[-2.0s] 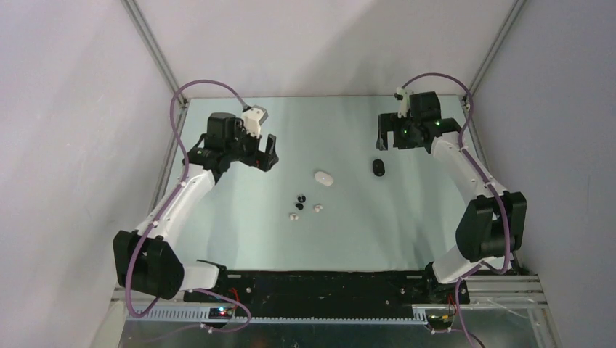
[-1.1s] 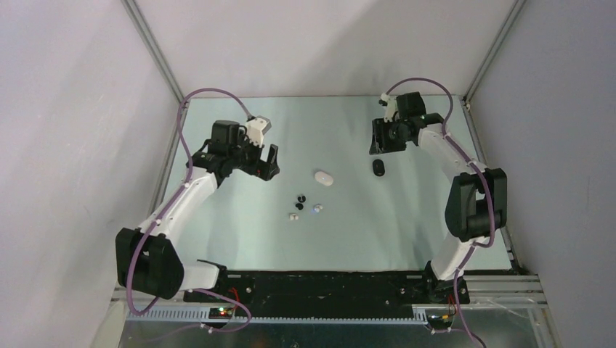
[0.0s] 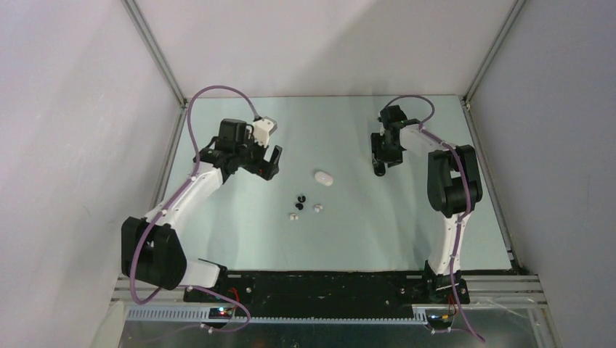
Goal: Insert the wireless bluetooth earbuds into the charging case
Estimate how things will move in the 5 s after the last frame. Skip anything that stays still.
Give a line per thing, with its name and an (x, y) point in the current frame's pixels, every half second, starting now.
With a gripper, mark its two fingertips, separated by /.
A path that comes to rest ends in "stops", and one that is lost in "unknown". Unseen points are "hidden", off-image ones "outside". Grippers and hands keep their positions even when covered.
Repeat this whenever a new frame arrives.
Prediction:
black charging case: (378, 167) (378, 168) (377, 168) (376, 169) (375, 169) (351, 134) (326, 116) (317, 114) stops
robot's left gripper: (257, 157)/(278, 170) (257, 158)/(278, 170) (260, 160)/(281, 172) (261, 160)/(282, 173) (265, 152)/(285, 164) (282, 116)/(302, 126) (302, 106)/(315, 115) (309, 111)/(316, 117) (314, 112)/(318, 116) (316, 111)/(320, 115) (319, 113)/(321, 115)
robot's right gripper: (374, 166)/(388, 166) (371, 169)/(383, 169) (372, 170)/(383, 169) (372, 172)/(386, 170) (375, 174)/(384, 172) (353, 146)/(360, 139) (324, 124)/(332, 115) (315, 125)/(323, 116) (317, 121)/(325, 111) stops

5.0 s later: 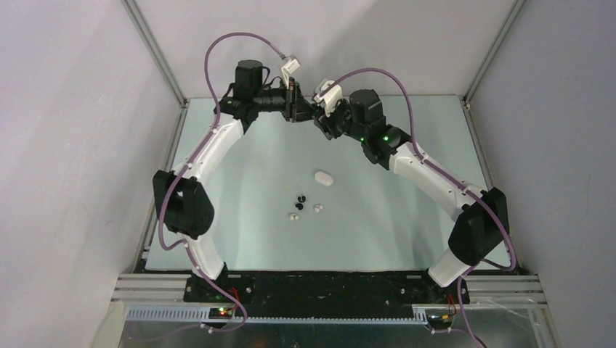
black charging case: (316, 112) (308, 127) (306, 133) (304, 139) (305, 141) (306, 142) (308, 152) stops
robot's left gripper: (319, 113)/(321, 115) (308, 129)/(310, 132) (307, 131)/(309, 138) (307, 136)/(308, 143) (308, 139)/(309, 145) (309, 140)/(310, 147) (306, 137)/(309, 154) (303, 145)/(305, 157) stops
robot's right gripper: (315, 122)/(324, 111) (347, 117)/(355, 99) (322, 158)/(319, 136) (315, 153)/(316, 133) (310, 149)/(310, 132) (308, 153)/(307, 143) (313, 160)/(313, 153) stops

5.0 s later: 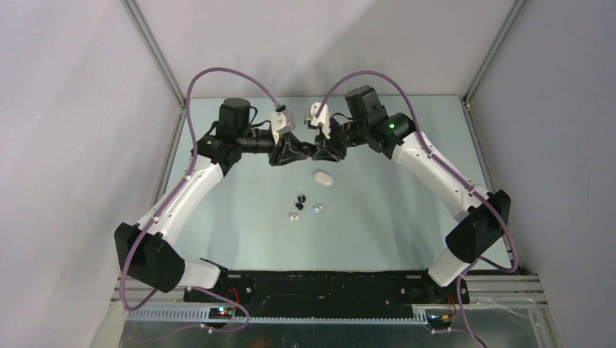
robot's left gripper: (306, 148)/(307, 156) (306, 148)/(307, 154) (307, 145)/(308, 150) (306, 147)/(307, 152) (306, 145)/(306, 150) (305, 143)/(306, 148) (305, 143)/(306, 150) (297, 139)/(303, 153) (298, 133)/(305, 141) (304, 140)/(306, 142) (305, 141)/(306, 142)
robot's right gripper: (312, 157)/(313, 150) (311, 156)/(312, 149) (314, 148)/(317, 134) (315, 140)/(319, 129) (314, 137)/(317, 130) (315, 136)/(316, 132) (314, 136)/(314, 136) stops

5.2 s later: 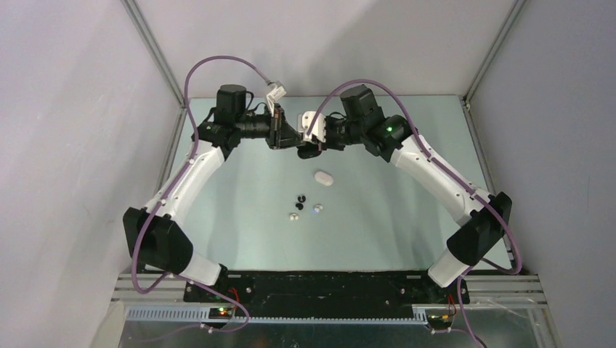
black charging case: (309, 150) (303, 144) (299, 143) (299, 150) (299, 150) (299, 148) (299, 146) (307, 168) (316, 204) (312, 207) (312, 207)
white earbud 1: (318, 208) (318, 208) (318, 208) (318, 208) (318, 208) (318, 208) (318, 208) (320, 211) (324, 216) stops
robot's left gripper: (304, 140)/(305, 141) (298, 135)/(298, 135) (292, 135)/(292, 135) (293, 148)/(293, 148) (293, 138)/(293, 138) (295, 140)/(295, 140) (294, 139)/(294, 139) (286, 117)/(297, 132) (284, 136)/(294, 142) (271, 167)/(284, 171) (257, 177)/(271, 178)
robot's right gripper: (313, 139)/(313, 139) (313, 129)/(314, 124) (315, 127)/(319, 118) (312, 135)/(315, 126) (306, 146)/(308, 138) (306, 143)/(306, 138) (305, 140)/(305, 140) (309, 131)/(309, 131) (317, 138)/(317, 138) (324, 182)/(326, 173) (321, 204)/(322, 196)

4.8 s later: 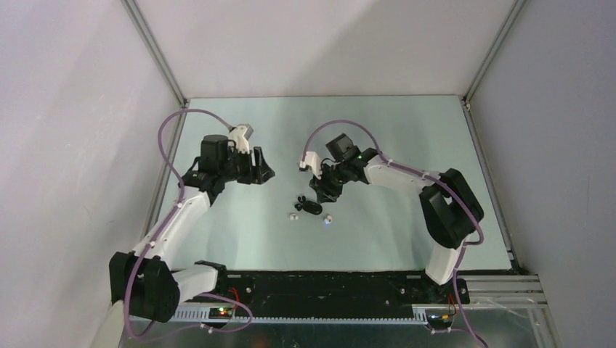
black charging case: (312, 207) (312, 207) (301, 216) (296, 218) (295, 219) (296, 222) (297, 225) (297, 225) (298, 214) (302, 177) (313, 128)
white earbud 2: (294, 216) (294, 216) (288, 216) (284, 225) stops
robot's left gripper: (260, 171)/(274, 173) (255, 183)/(269, 183) (254, 186)/(268, 185) (253, 185)/(267, 185) (249, 186)/(263, 185) (245, 189)/(259, 187) (246, 189)/(260, 187) (247, 190)/(260, 188) (246, 188)/(259, 185) (267, 147)/(279, 145) (304, 119)/(310, 124)
robot's right gripper: (319, 201)/(320, 192) (323, 204)/(324, 196) (308, 216)/(307, 206) (303, 219)/(299, 207) (302, 219)/(291, 207) (301, 226)/(288, 217) (309, 228)/(297, 218) (305, 230)/(297, 218) (302, 229)/(298, 219) (306, 175)/(304, 164) (315, 134)/(317, 122)

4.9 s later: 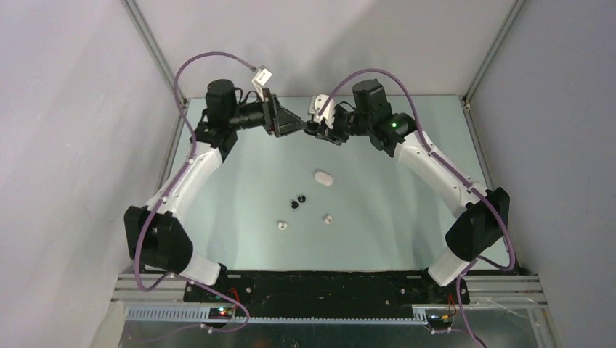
black charging case: (314, 129) (311, 121) (311, 122) (313, 129) (307, 131) (308, 132) (310, 131) (311, 129) (311, 130) (311, 136) (309, 141)
robot's left gripper: (301, 119)/(307, 124) (309, 122)/(313, 125) (311, 122)/(312, 123) (308, 133)/(309, 136) (305, 131)/(306, 137) (306, 131)/(308, 137) (308, 133)/(309, 139) (308, 132)/(310, 137) (308, 128)/(310, 134) (302, 123)/(310, 135) (302, 119)/(307, 123)
robot's right gripper: (317, 134)/(319, 123) (312, 127)/(315, 115) (312, 127)/(314, 115) (319, 132)/(325, 106) (308, 148)/(310, 129) (313, 134)/(317, 121) (316, 127)/(320, 115) (317, 127)/(320, 117) (318, 122)/(318, 122) (315, 126)/(315, 126) (315, 129)/(315, 129)

